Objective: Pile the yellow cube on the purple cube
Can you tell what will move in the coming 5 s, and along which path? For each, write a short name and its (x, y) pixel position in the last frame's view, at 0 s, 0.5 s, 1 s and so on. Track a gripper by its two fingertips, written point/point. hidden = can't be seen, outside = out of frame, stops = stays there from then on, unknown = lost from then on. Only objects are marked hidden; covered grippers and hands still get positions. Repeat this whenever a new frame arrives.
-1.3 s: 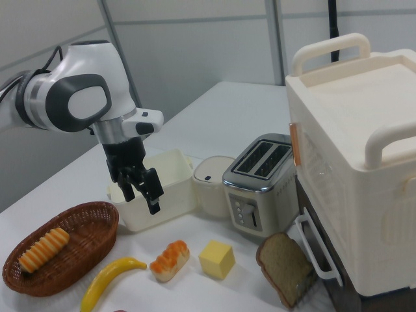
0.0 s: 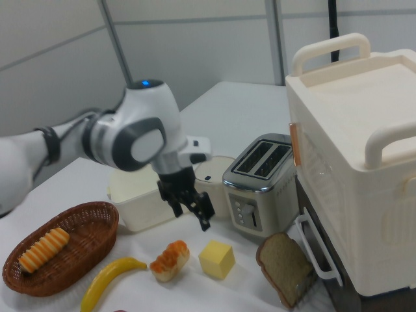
yellow cube: (217, 259) (218, 259) (218, 258) (219, 258) (217, 260) (219, 262) (228, 266) (235, 268) hidden hidden hidden
gripper: (206, 229)/(181, 216) (224, 253)/(200, 240) (225, 260)/(207, 251) (232, 254)/(206, 245) (233, 252)/(207, 245) (228, 267)/(203, 259) (218, 250)/(200, 245) (253, 289)/(231, 280) outside outside outside

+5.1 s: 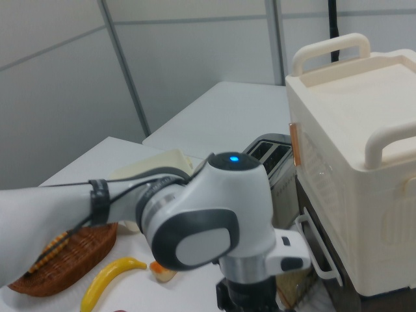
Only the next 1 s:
gripper: outside (225, 260)/(194, 244) (182, 212)/(153, 201)

